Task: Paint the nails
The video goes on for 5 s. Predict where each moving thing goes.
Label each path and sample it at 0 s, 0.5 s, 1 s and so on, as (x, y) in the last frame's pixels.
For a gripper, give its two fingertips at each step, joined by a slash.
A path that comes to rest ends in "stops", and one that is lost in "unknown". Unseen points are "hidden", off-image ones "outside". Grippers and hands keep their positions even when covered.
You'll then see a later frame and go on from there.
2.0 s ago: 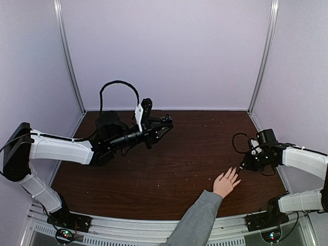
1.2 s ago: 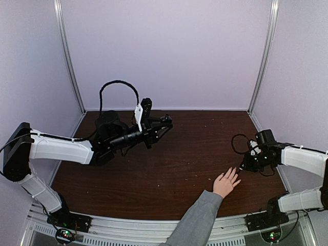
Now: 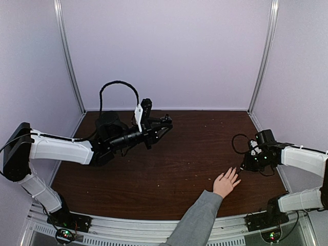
dark nail polish bottle: (166, 120) (166, 120) (164, 120) (163, 124) (163, 130) (161, 131) (149, 105) (138, 82) (132, 74) stops
white cap with brush: (242, 167) (243, 164) (246, 157) (244, 148) (239, 139) (235, 134) (239, 145) (243, 155) (244, 161) (242, 162) (241, 164)
robot's left gripper: (169, 122)/(171, 125) (169, 122)/(171, 125) (167, 122)/(170, 125) (165, 127)/(166, 131) (166, 134)/(167, 139) (167, 137)/(167, 142) (151, 109)/(152, 112) (140, 78)/(142, 81) (133, 78)/(136, 81) stops
robot's right gripper: (241, 166)/(244, 167) (242, 165)/(244, 165) (246, 157)/(248, 157) (245, 138)/(247, 138) (241, 129)/(243, 129) (233, 133)/(234, 132) (233, 149)/(235, 148) (241, 157)/(243, 157) (243, 163)/(245, 163) (240, 163)/(243, 163) (239, 164)/(242, 164)

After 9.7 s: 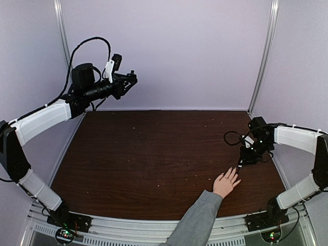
dark nail polish bottle: (132, 76) (132, 76) (132, 76) (131, 80) (131, 86) (144, 124) (153, 162) (161, 168) (166, 171) stops
white cap with brush: (240, 164) (241, 165) (241, 166) (244, 152) (248, 134) (229, 119) (206, 127) (188, 146) (178, 157) (178, 158) (176, 159)
robot's left gripper: (133, 79)/(136, 81) (134, 80)/(136, 81) (134, 80)/(136, 82) (133, 80)/(136, 82) (133, 86)/(136, 88) (145, 126)/(147, 130) (158, 161)/(159, 168) (167, 167)/(168, 175) (172, 170)/(173, 177) stops
robot's right gripper: (239, 164)/(241, 164) (238, 165)/(241, 165) (239, 166)/(242, 166) (242, 163)/(245, 163) (247, 139)/(249, 139) (229, 118)/(231, 118) (204, 129)/(205, 127) (183, 150)/(183, 146) (176, 161)/(176, 156) (176, 162)/(176, 157) (174, 163)/(174, 158)

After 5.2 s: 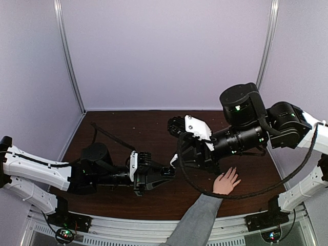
dark nail polish bottle: (168, 171) (168, 171) (169, 171) (167, 164) (164, 150) (166, 141) (166, 143) (171, 154) (177, 166) (176, 161) (173, 156)
white cap with brush: (175, 160) (173, 163) (174, 164) (171, 156) (167, 141) (169, 131) (168, 134) (173, 146) (180, 158) (179, 153) (177, 147)
robot's left gripper: (174, 169)/(174, 177) (173, 169)/(174, 176) (174, 169)/(174, 177) (172, 164)/(173, 171) (166, 146)/(170, 151) (167, 140)/(171, 145) (169, 138)/(172, 144) (180, 153)/(179, 161) (184, 168)/(182, 175) (183, 166)/(180, 174) (181, 161)/(179, 168)
robot's right gripper: (173, 164)/(173, 159) (172, 168)/(172, 163) (170, 169)/(170, 164) (169, 163)/(170, 158) (165, 144)/(167, 140) (163, 138)/(168, 132) (171, 145)/(182, 123) (181, 156)/(179, 132) (180, 160)/(175, 147) (175, 161)/(174, 157) (173, 156)/(171, 151)

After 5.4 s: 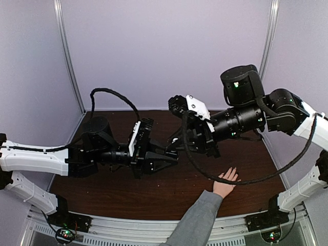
dark nail polish bottle: (172, 153) (164, 135) (163, 129) (163, 137) (167, 155) (169, 162) (169, 163) (165, 150) (162, 129) (160, 119) (159, 120)
white cap with brush: (175, 142) (165, 126) (163, 119) (164, 128) (168, 147) (172, 154) (171, 154) (167, 142) (163, 121) (160, 110) (160, 111)
robot's left gripper: (178, 153)/(177, 160) (168, 133)/(171, 138) (165, 126)/(169, 130) (164, 134)/(166, 139) (174, 158)/(171, 165) (177, 166)/(172, 172) (177, 166)/(172, 173) (172, 151)/(171, 158) (166, 126)/(169, 131) (163, 120)/(167, 124) (162, 118)/(166, 122)
robot's right gripper: (169, 148)/(168, 144) (161, 127)/(162, 124) (158, 123)/(164, 118) (175, 130)/(181, 114) (182, 153)/(177, 135) (172, 163)/(166, 150) (169, 158)/(167, 153) (164, 145)/(163, 140) (159, 119)/(161, 116) (159, 114)/(162, 112) (159, 120)/(169, 113)

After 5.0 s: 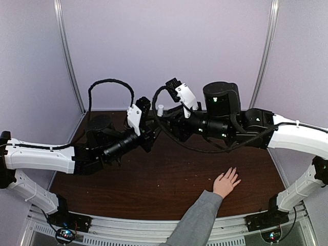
dark nail polish bottle: (159, 119) (160, 133) (163, 151) (166, 165) (165, 162) (163, 149) (161, 136) (161, 129) (160, 123) (160, 124) (161, 129)
white cap with brush: (160, 110) (160, 124) (164, 142) (168, 157) (167, 153) (165, 140) (162, 128) (161, 120) (161, 113) (162, 115) (162, 121)
robot's left gripper: (162, 118)/(166, 122) (165, 132)/(167, 139) (172, 164)/(169, 171) (175, 169)/(171, 176) (175, 168)/(170, 175) (173, 159)/(170, 166) (168, 137)/(169, 144) (164, 119)/(168, 124) (162, 118)/(166, 121) (161, 115)/(165, 119) (170, 144)/(171, 151)
robot's right gripper: (159, 119)/(168, 113) (174, 135)/(179, 116) (176, 159)/(169, 138) (170, 162)/(163, 148) (169, 160)/(165, 152) (165, 152)/(163, 147) (161, 133)/(161, 128) (159, 114)/(162, 111) (160, 112)/(163, 110) (163, 117)/(177, 105) (174, 144)/(177, 121)

